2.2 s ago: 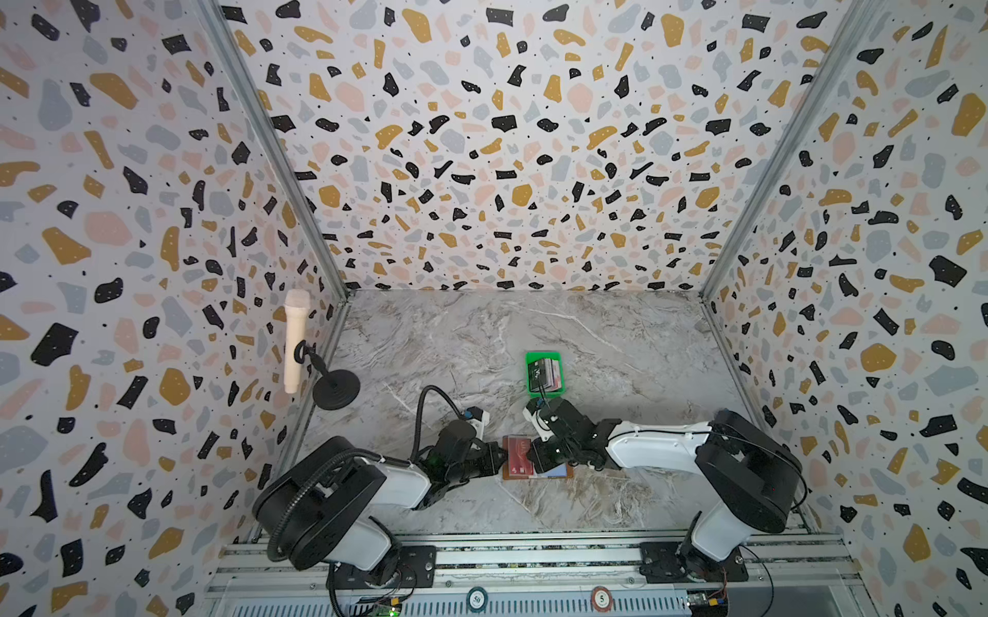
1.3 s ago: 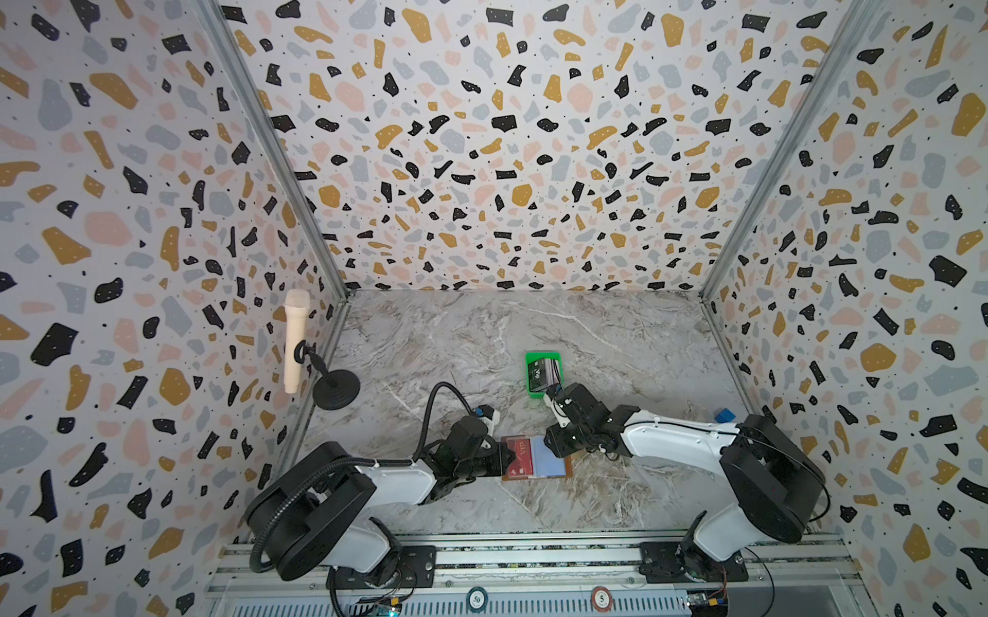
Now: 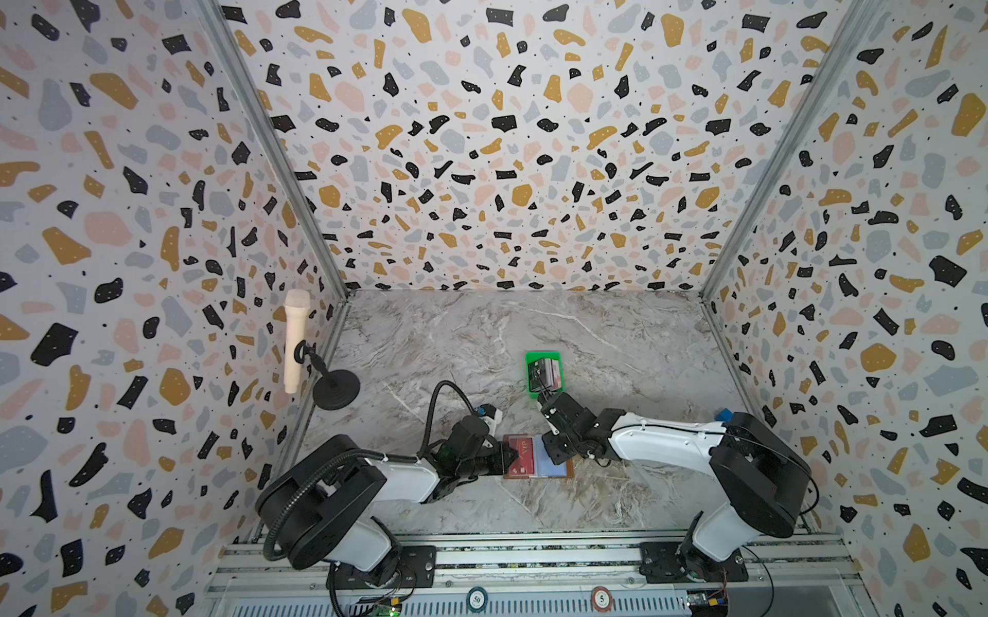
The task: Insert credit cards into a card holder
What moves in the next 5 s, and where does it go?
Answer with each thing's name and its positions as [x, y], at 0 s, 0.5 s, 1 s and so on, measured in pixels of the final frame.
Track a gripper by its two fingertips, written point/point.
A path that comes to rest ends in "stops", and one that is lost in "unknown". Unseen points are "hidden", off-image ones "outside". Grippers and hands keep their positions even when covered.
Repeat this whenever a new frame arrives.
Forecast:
robot's right gripper: [546, 446]/[559, 439] [544, 448]/[557, 441] [545, 443]/[557, 437] [548, 444]/[553, 441] [541, 449]/[541, 448] [530, 452]/[532, 451] [546, 442]/[557, 437] [549, 449]/[561, 442] [551, 444]/[551, 444] [539, 449]/[547, 444] [529, 453]/[540, 446]

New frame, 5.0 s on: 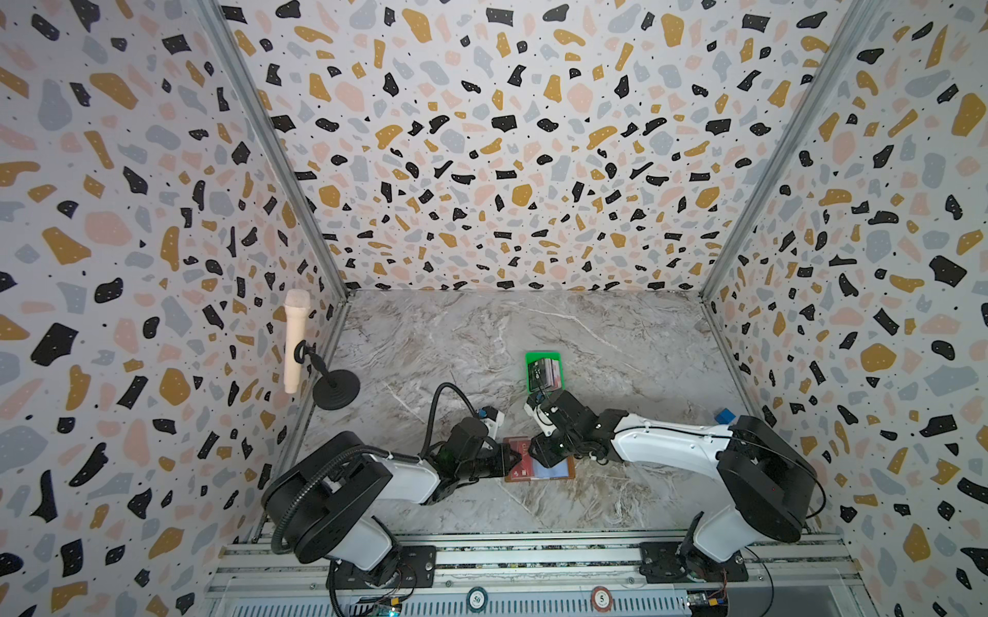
robot's left gripper: [520, 458]/[520, 458] [519, 459]/[520, 459] [519, 459]/[520, 459] [519, 459]/[520, 459] [521, 459]/[521, 459] [522, 459]/[522, 459] [522, 459]/[522, 459] [504, 434]/[505, 434] [517, 460]/[518, 460] [535, 458]/[535, 458] [536, 458]/[536, 458]
robot's right gripper: [529, 453]/[540, 446] [542, 431]/[556, 425] [547, 452]/[559, 448] [548, 458]/[560, 454] [538, 460]/[549, 456] [526, 460]/[537, 456] [520, 459]/[530, 455] [502, 452]/[512, 448] [533, 441]/[544, 436] [543, 445]/[554, 440] [548, 448]/[561, 443]

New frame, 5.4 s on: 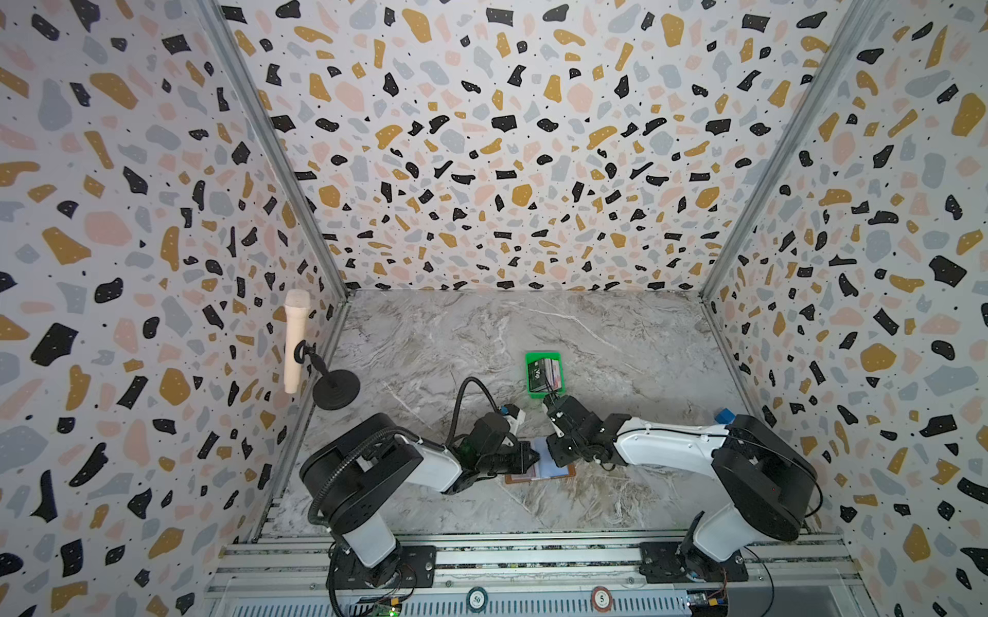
robot's left gripper: [538, 458]/[539, 458] [539, 458]/[539, 458] [540, 458]/[540, 458] [540, 458]/[540, 458] [539, 454]/[539, 454] [536, 461]/[536, 461] [531, 456]/[531, 456] [507, 437]/[507, 437] [523, 452]/[524, 452] [519, 453]/[519, 453] [514, 428]/[519, 428]
robot's right gripper: [550, 448]/[561, 443] [549, 448]/[561, 441] [552, 445]/[554, 445] [552, 447]/[557, 444] [554, 442]/[554, 442] [534, 450]/[546, 443] [525, 451]/[536, 445] [509, 469]/[521, 461] [527, 445]/[537, 439] [551, 456]/[561, 452] [546, 398]/[560, 395]

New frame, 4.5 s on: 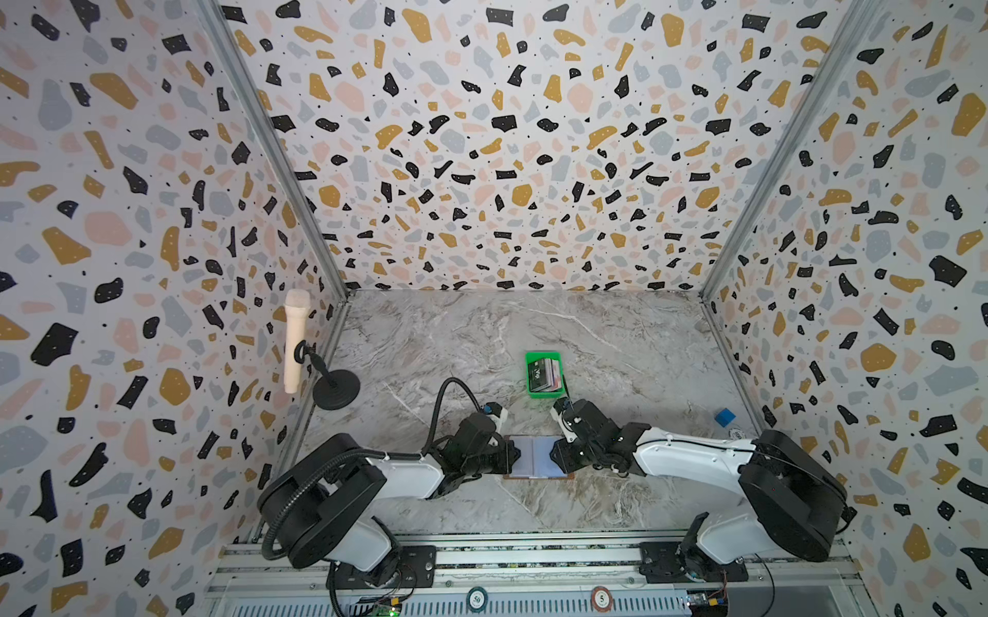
green card tray: [543, 373] [543, 373] [543, 373] [544, 374] [542, 379] [530, 388] stops
black credit card: [537, 375] [537, 375] [537, 375] [538, 375] [541, 379] [529, 388] stops
robot's left gripper: [519, 453]/[519, 453] [514, 428]/[519, 428] [501, 424]/[510, 423] [498, 420]/[507, 420] [507, 399]/[516, 398] [499, 392]/[508, 388] [496, 384]/[501, 381] [499, 383]/[501, 380] [500, 380]/[503, 378] stops
robot's right gripper: [551, 456]/[561, 452] [546, 398]/[560, 395] [541, 376]/[570, 372] [534, 372]/[562, 368] [535, 380]/[553, 375] [519, 389]/[536, 384] [514, 392]/[531, 386] [513, 391]/[530, 386] [513, 391]/[530, 386] [510, 391]/[533, 384] [517, 393]/[542, 385]

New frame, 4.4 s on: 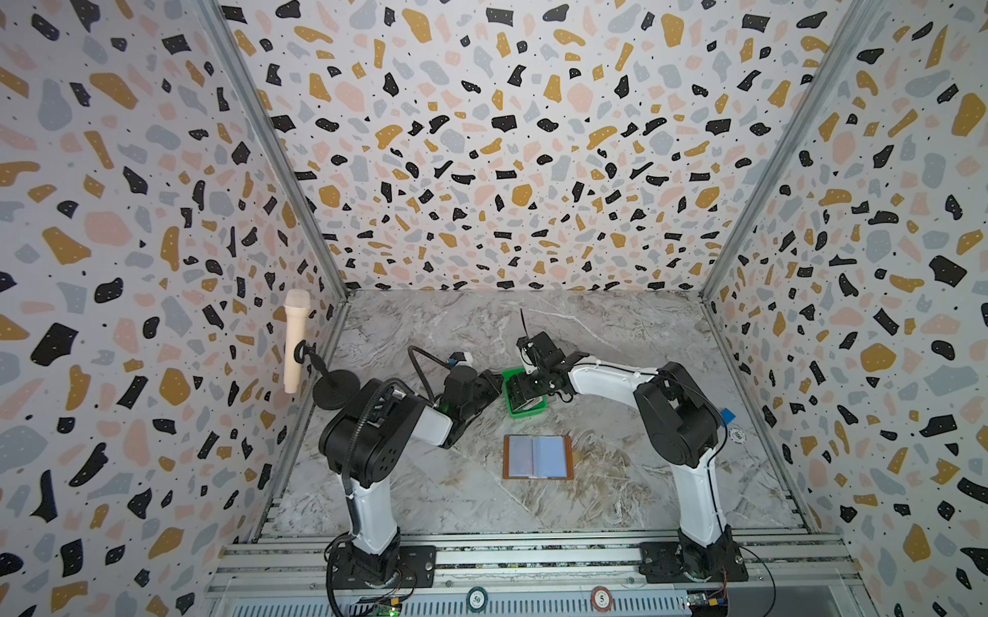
robot's right gripper: [510, 391]/[533, 384] [513, 391]/[538, 383] [521, 386]/[547, 378] [523, 389]/[549, 379] [525, 394]/[551, 384] [530, 389]/[555, 379] [531, 388]/[554, 378] [518, 387]/[544, 375] [528, 394]/[552, 383] [533, 385]/[555, 374] [534, 383]/[547, 376]

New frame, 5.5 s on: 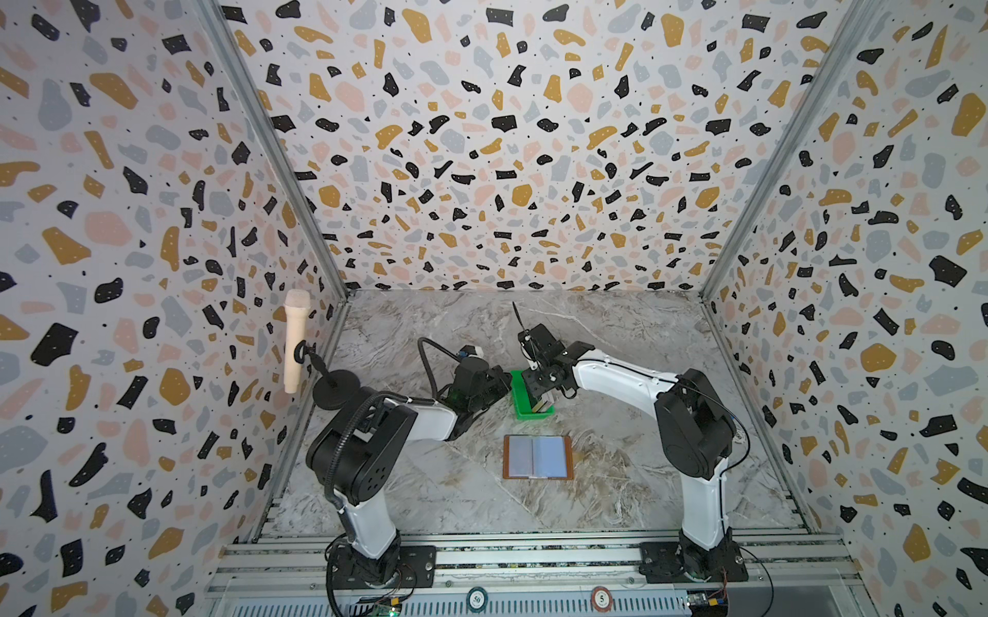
black credit card: [534, 387] [542, 379] [551, 372] [548, 368] [529, 370] [525, 370] [527, 369] [521, 377] [522, 393] [526, 410] [529, 417]
robot's left gripper: [510, 376]/[510, 376] [514, 377]/[514, 377] [517, 375]/[520, 373] [518, 368]/[523, 365] [512, 369]/[516, 369] [510, 370]/[512, 370] [509, 374]/[511, 374] [512, 377]/[513, 378] [513, 385]/[514, 385] [520, 407]/[520, 407] [523, 413]/[523, 413]
robot's right gripper: [535, 380]/[540, 377] [535, 375]/[535, 375] [547, 356]/[548, 356] [550, 372]/[551, 371] [529, 370]/[529, 370] [527, 370]/[527, 370] [529, 370]/[530, 370] [522, 375]/[523, 375] [526, 392]/[529, 388] [540, 416]/[542, 410] [534, 423]/[535, 419]

